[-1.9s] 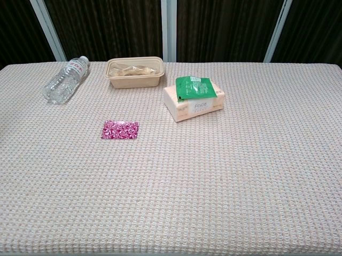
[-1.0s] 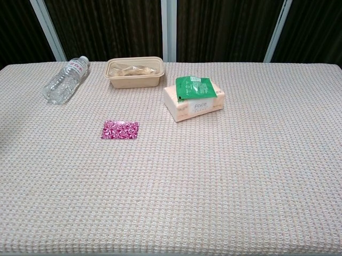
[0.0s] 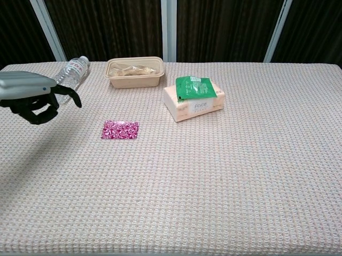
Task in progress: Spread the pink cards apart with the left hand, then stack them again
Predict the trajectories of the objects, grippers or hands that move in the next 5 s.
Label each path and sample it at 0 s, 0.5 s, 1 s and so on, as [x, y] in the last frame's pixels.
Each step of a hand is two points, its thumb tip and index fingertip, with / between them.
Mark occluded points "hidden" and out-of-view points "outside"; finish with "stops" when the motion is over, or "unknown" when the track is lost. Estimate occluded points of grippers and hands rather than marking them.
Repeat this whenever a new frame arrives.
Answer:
pink patterned card: [120, 130] [120, 130] [120, 130] [122, 142] [121, 151] stops
pink patterned card: [120, 130] [120, 130] [120, 130] [122, 133] [122, 134] [122, 134] [114, 133] [108, 133] [107, 134] [90, 134] [80, 133]
left robot hand: [56, 113]/[80, 106] [89, 117]/[110, 112] [99, 127]/[118, 124] [99, 140]/[120, 137] [99, 143]/[122, 138] [110, 136]/[130, 131] [106, 137]/[125, 132] [85, 136]/[105, 132] [97, 139]/[116, 133] [84, 141]/[104, 135] [77, 128]/[97, 120]

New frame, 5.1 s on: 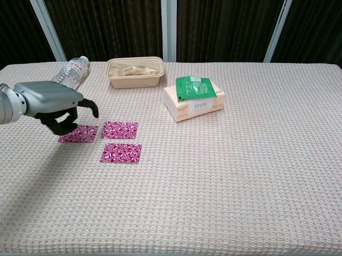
pink patterned card: [119, 130] [119, 130] [119, 130] [120, 129] [123, 127] [123, 133] [123, 145] [123, 150] stops
left robot hand: [76, 125]/[97, 117] [97, 135]/[114, 117] [108, 140]/[122, 120] [110, 140]/[122, 120] [113, 136]/[123, 117] [112, 142]/[124, 122] [111, 155]/[124, 134] [111, 160]/[124, 140] [110, 161]/[123, 141] [108, 161]/[124, 138] [90, 142]/[106, 116]

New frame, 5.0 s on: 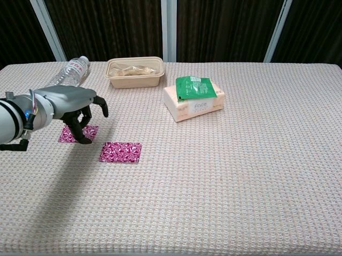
pink patterned card: [79, 133] [79, 133] [79, 133] [81, 132] [85, 128] [104, 133] [117, 145] [125, 150] [122, 148] [123, 150] [122, 152]
left robot hand: [90, 142]/[106, 116] [68, 144]/[81, 121] [71, 144]/[83, 123] [74, 142]/[83, 122] [78, 139]/[88, 119] [96, 143]/[106, 123] [109, 156]/[119, 135] [116, 160]/[126, 139] [114, 159]/[125, 138] [115, 161]/[124, 140] [114, 162]/[124, 141]

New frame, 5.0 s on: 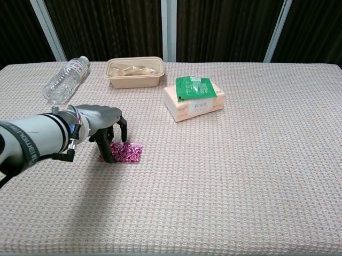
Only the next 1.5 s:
left robot hand: [114, 162]/[124, 141] [98, 130]/[110, 101] [37, 68]/[45, 34] outside

